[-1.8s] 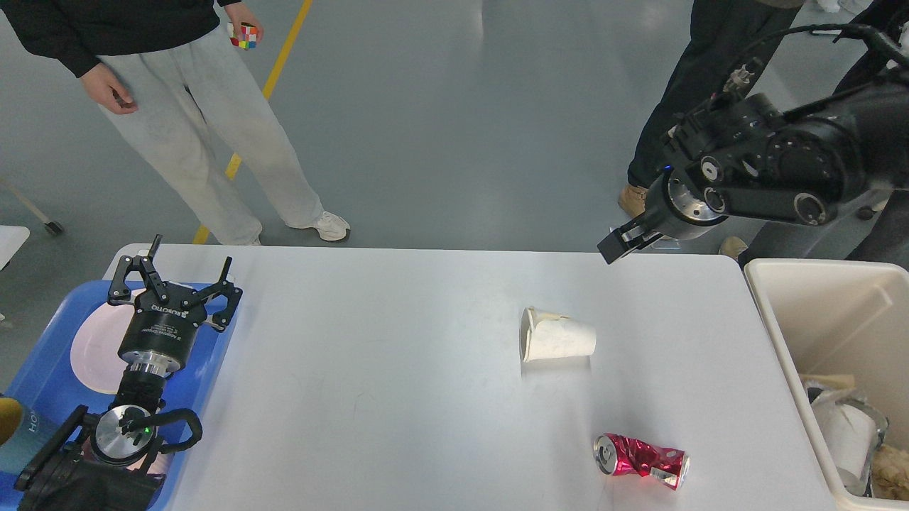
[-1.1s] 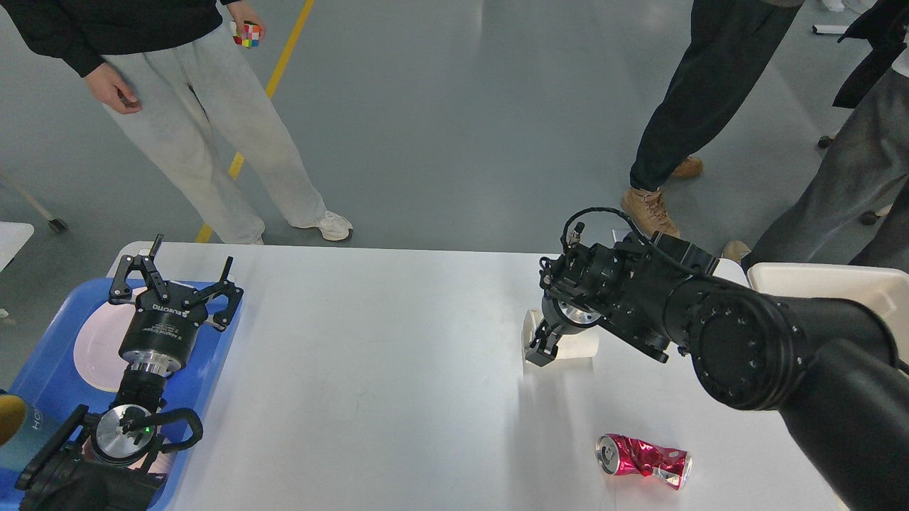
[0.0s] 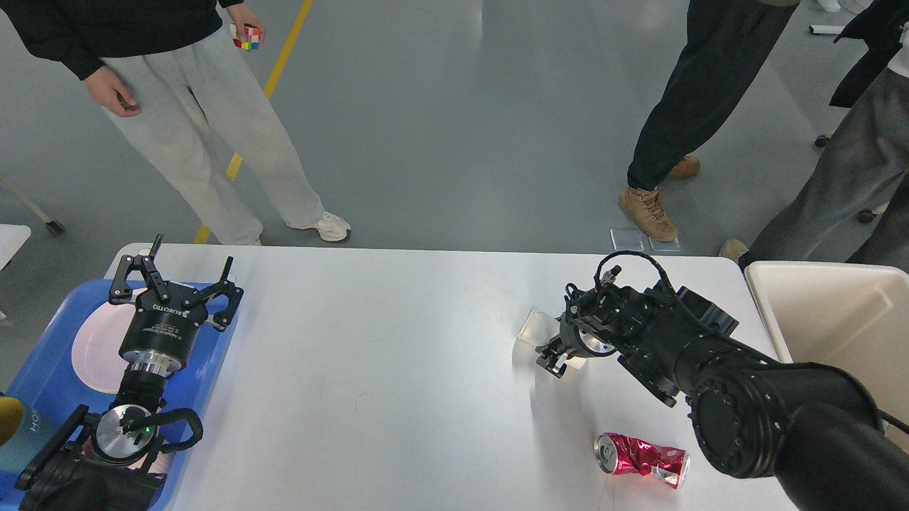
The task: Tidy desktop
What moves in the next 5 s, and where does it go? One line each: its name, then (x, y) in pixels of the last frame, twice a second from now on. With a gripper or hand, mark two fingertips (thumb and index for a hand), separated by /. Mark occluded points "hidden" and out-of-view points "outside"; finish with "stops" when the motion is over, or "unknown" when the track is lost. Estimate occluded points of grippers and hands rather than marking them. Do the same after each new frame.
white paper cup: (552, 341) (571, 325) (615, 293) (748, 227) (867, 268) (868, 321) hidden hidden (887, 438) (891, 446) (892, 467)
multicoloured puzzle cube: (246, 37) (246, 32) (234, 30) (173, 44) hidden hidden hidden hidden hidden hidden hidden
human hand on the left: (134, 102)/(138, 114) (115, 89)/(124, 99) (81, 66)/(94, 75) (23, 34)/(27, 45) outside outside outside outside outside outside outside
human hand on the right: (241, 35)/(264, 38) (238, 34)/(264, 36) (221, 33)/(251, 36) (159, 40)/(189, 53) outside outside outside outside outside outside outside
robot's right gripper: (547, 339)/(547, 339) (547, 335)/(547, 335) (598, 301)/(598, 301) (740, 211)/(740, 211) (837, 279)/(837, 279) (859, 314)/(859, 314) outside outside (874, 433)/(884, 437) (859, 418)/outside (899, 399)/outside

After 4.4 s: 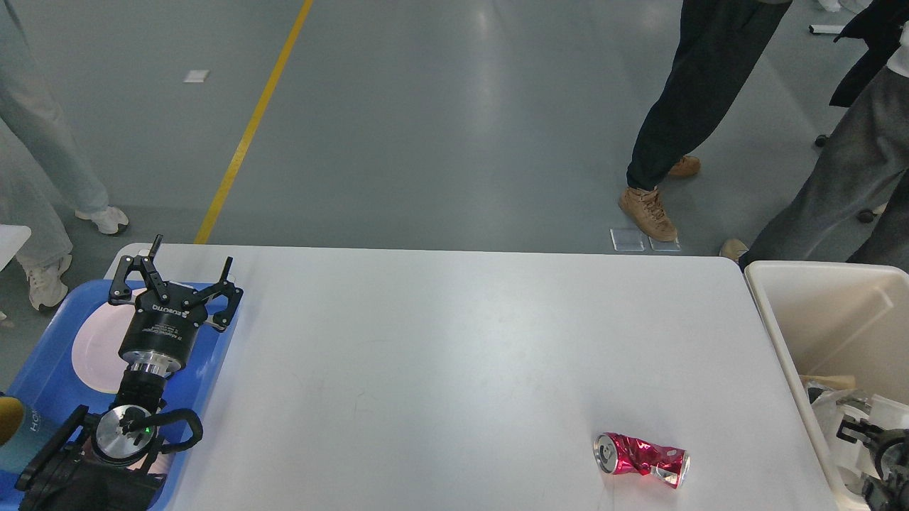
white paper cup: (891, 440) (892, 464) stops
crushed red can: (641, 458) (641, 458) (641, 458) (641, 458) (641, 458) (641, 458) (641, 458) (641, 458) (641, 458) (642, 451) (648, 436)
robot's right gripper: (860, 421)/outside (880, 408)/outside (905, 331)/outside (789, 289)/(887, 274) (739, 311)/(827, 294) (716, 302)/(786, 273) (667, 432)/(681, 371) (640, 475)/(660, 421) (632, 484)/(652, 437) (642, 456)/(642, 456) (647, 441)/(647, 441)

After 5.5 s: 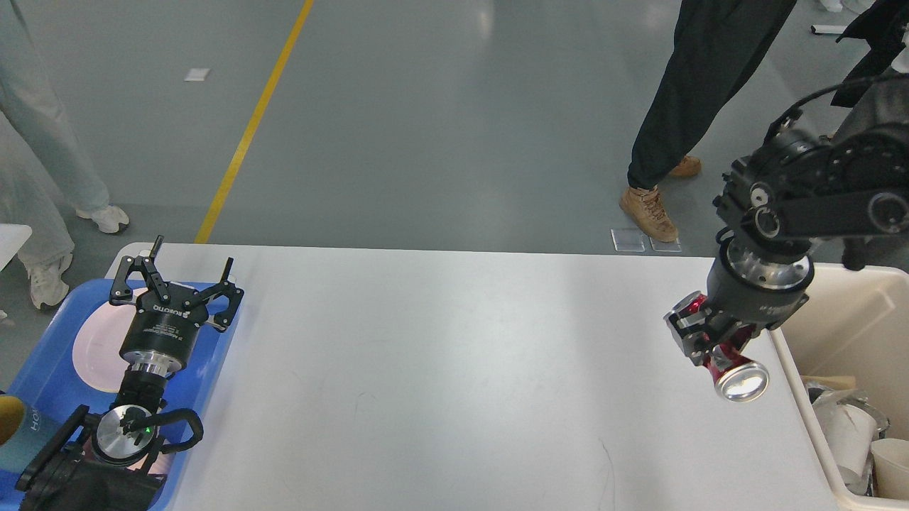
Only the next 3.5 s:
crushed red can: (720, 349) (861, 356) (905, 400) (888, 417) (885, 430) (871, 453) stops
robot's right gripper: (712, 352)/(712, 352) (833, 328)/(833, 328) outside (892, 425)/(892, 425) (858, 429)/outside (857, 428)/outside (875, 303)/(894, 357) (797, 206)/(742, 245)

